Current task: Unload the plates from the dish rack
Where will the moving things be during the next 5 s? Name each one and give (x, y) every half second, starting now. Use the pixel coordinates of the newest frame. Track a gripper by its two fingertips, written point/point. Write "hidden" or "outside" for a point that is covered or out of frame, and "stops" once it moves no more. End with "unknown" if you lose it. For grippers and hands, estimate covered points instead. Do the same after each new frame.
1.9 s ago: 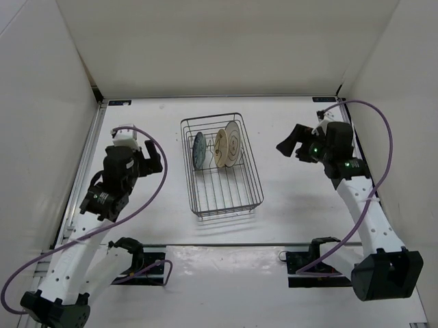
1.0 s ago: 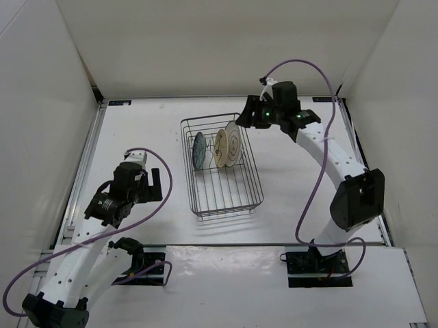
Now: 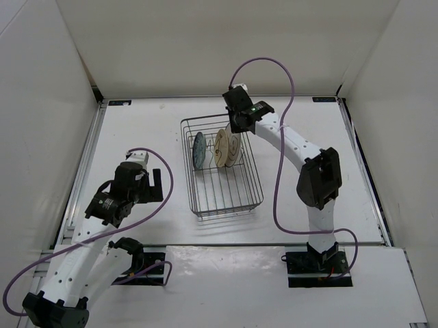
white plate with dark rings: (233, 143) (237, 122) (284, 145) (294, 168) (288, 167) (279, 150) (275, 150) stops
robot's left gripper: (137, 190)/(161, 190) (137, 191)/(161, 191) (138, 192)/(161, 191) (137, 194)/(161, 193) (139, 198)/(162, 197) (144, 196)/(167, 197) (145, 197)/(168, 197) (146, 195)/(169, 197) (143, 191)/(166, 192) stops
robot's right gripper: (239, 128)/(239, 128) (246, 108)/(246, 108) (311, 132)/(311, 132) (317, 172)/(317, 172) (312, 176)/(312, 176) (300, 157)/(300, 157) (293, 159)/(301, 169) (275, 121)/(289, 127) (223, 139)/(238, 135) (222, 141)/(232, 137) (227, 137)/(228, 137)

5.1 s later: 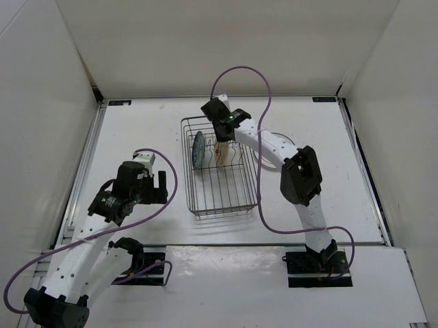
beige plate: (222, 148) (233, 134) (265, 152) (297, 187) (289, 199) (289, 204) stops
blue patterned plate: (198, 150) (199, 149) (199, 149) (199, 149) (199, 149) (199, 149) (199, 149) (199, 149) (199, 149) (199, 148) (200, 138)
robot's right gripper: (228, 136)/(228, 136) (232, 124)/(232, 124) (284, 109)/(284, 109) (319, 194)/(319, 194) (303, 203)/(305, 205) (301, 204)/(317, 216) (252, 140)/(268, 140) (198, 139)/(214, 134) (200, 148)/(211, 144) (201, 147)/(205, 146) (203, 135)/(205, 134)

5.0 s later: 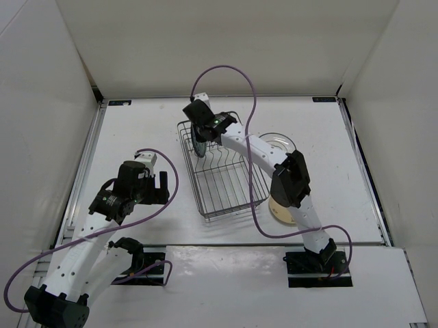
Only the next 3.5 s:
blue patterned plate: (198, 139) (257, 122) (300, 183) (295, 197) (294, 207) stops
robot's left gripper: (146, 192)/(168, 194) (145, 192)/(168, 193) (153, 193)/(175, 194) stops
robot's right gripper: (203, 135)/(205, 134) (271, 122)/(272, 122) (310, 194)/(311, 194) (300, 201)/(301, 202) (297, 206)/(312, 221) (297, 210)/(316, 222) (290, 196)/(313, 201) (294, 180)/(319, 180)

